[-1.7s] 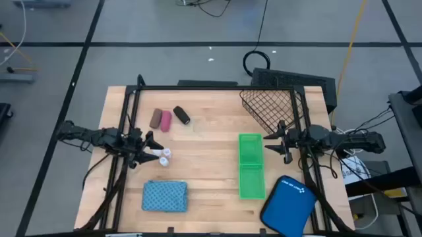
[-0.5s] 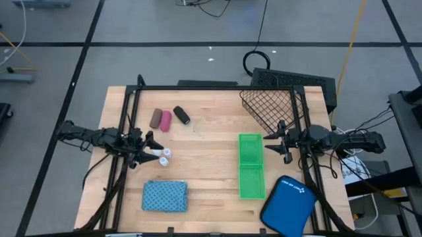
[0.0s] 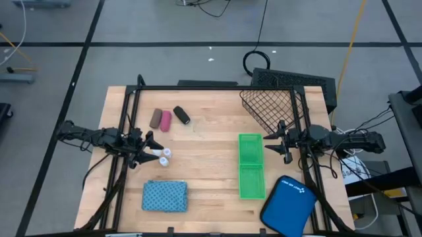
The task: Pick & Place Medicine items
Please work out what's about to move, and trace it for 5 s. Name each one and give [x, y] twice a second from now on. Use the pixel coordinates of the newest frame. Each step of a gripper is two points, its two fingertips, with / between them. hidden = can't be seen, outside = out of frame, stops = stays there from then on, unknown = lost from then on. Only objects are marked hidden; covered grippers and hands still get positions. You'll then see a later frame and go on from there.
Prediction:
robot's left gripper: [164, 149]/[159, 158] [164, 149]/[159, 158] [164, 149]/[159, 158] [164, 149]/[159, 158] [164, 149]/[159, 158] [164, 142]/[160, 152] [164, 133]/[162, 144] [163, 131]/[161, 140] [162, 142]/[158, 153] [148, 178]/[151, 185] [139, 194]/[148, 198]

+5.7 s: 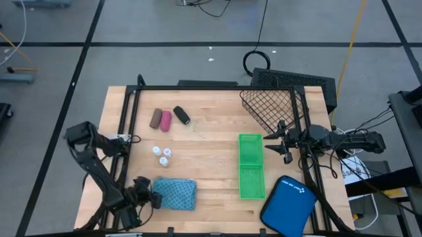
blue polka-dot cloth pouch: [174, 194] [181, 193] [188, 189] [195, 178] [200, 170] [203, 175] [205, 175] [208, 174] [211, 176] [212, 171] [214, 165]
robot's left gripper: [152, 192]/[161, 195] [165, 189]/[170, 193] [170, 190]/[172, 193] [176, 176]/[177, 180] [178, 164]/[178, 170] [179, 165]/[178, 171] [181, 164]/[181, 170] [186, 160]/[185, 166] [188, 163]/[187, 170] [189, 160]/[188, 166] [191, 150]/[191, 156]
robot's right gripper: [264, 147]/[263, 140] [264, 147]/[263, 140] [264, 147]/[263, 140] [264, 147]/[263, 140] [264, 147]/[263, 140] [265, 145]/[264, 139] [270, 141]/[268, 135] [263, 162]/[254, 145] [242, 174]/[231, 154] [245, 191]/[227, 173] [239, 186]/[226, 165]

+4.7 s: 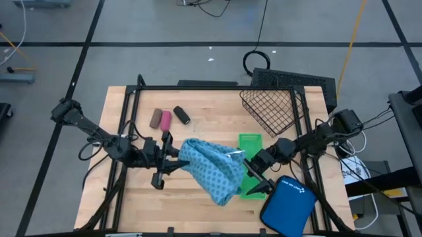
blue polka-dot cloth pouch: [213, 169] [214, 162] [214, 155] [212, 146] [214, 138] [215, 140] [216, 143] [225, 136] [241, 120] [248, 112] [256, 98]
robot's left gripper: [190, 154]/[189, 161] [191, 150]/[191, 156] [193, 146]/[193, 151] [189, 133]/[191, 139] [195, 138]/[197, 143] [191, 146]/[192, 152] [187, 141]/[190, 156] [164, 145]/[165, 171] [155, 132]/[162, 153] [155, 113]/[160, 130] [162, 104]/[169, 119]
robot's right gripper: [247, 194]/[229, 176] [237, 183]/[225, 161] [230, 184]/[219, 160] [226, 178]/[218, 154] [217, 159]/[216, 137] [216, 154]/[216, 141] [216, 155]/[216, 154] [231, 141]/[231, 140] [247, 124]/[247, 123] [252, 117]/[252, 116] [256, 101]/[256, 101]

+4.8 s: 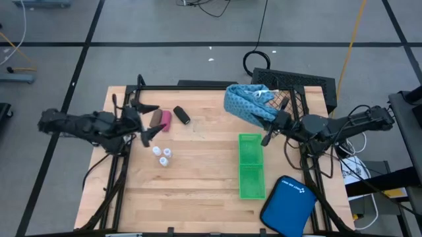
blue polka-dot cloth pouch: [251, 104] [261, 93] [264, 96] [267, 97] [269, 100] [271, 105] [272, 108] stops
robot's right gripper: [253, 110]/[253, 109] [262, 97]/[263, 96] [267, 97]/[268, 97] [267, 97]/[267, 97] [267, 96]/[270, 97] [266, 96]/[272, 97] [270, 95]/[277, 96] [277, 91]/[283, 91] [275, 87]/[280, 85] [277, 91]/[277, 91] [275, 114]/[275, 114]

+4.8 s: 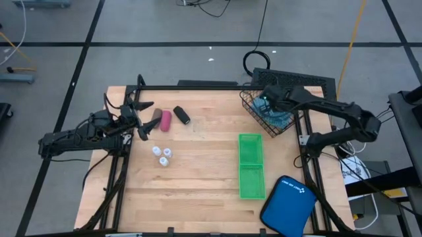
robot's left gripper: [156, 103]/[162, 118] [156, 103]/[162, 118] [156, 103]/[162, 118] [156, 103]/[162, 118] [156, 103]/[162, 118] [156, 103]/[162, 118] [156, 103]/[162, 118] [156, 103]/[161, 116] [162, 109]/[166, 118] [152, 113]/[165, 120] [147, 119]/[160, 124]
robot's right gripper: [276, 105]/[276, 105] [275, 120]/[275, 120] [280, 106]/[280, 106] [280, 120]/[280, 120] [276, 106]/[276, 106] [248, 102]/[248, 102] [252, 130]/[252, 130] [257, 134]/[257, 134] stops

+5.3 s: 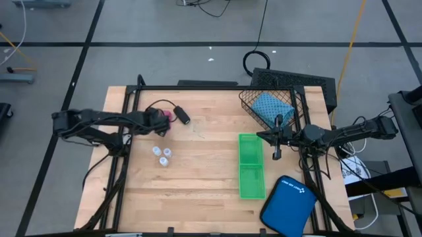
brown bandage roll: [156, 118] [156, 118] [156, 117] [162, 114] [185, 123] [211, 148] [217, 149] [216, 149] [216, 148] [218, 146] [222, 143]
robot's left gripper: [144, 120]/[156, 125] [149, 119]/[158, 124] [143, 123]/[150, 126] [148, 120]/[150, 121] [184, 130]/[185, 131] [205, 153]/[205, 155] [208, 148]/[209, 151] [208, 148]/[208, 150] [206, 146]/[206, 151] [202, 136]/[203, 142] [212, 135]/[213, 145]
robot's right gripper: [257, 133]/[257, 133] [257, 133]/[257, 133] [257, 133]/[257, 133] [257, 133]/[257, 133] [256, 133]/[256, 133] [247, 138]/[247, 135] [226, 151]/[226, 138] [222, 150]/[222, 142] [222, 147]/[222, 146] stops

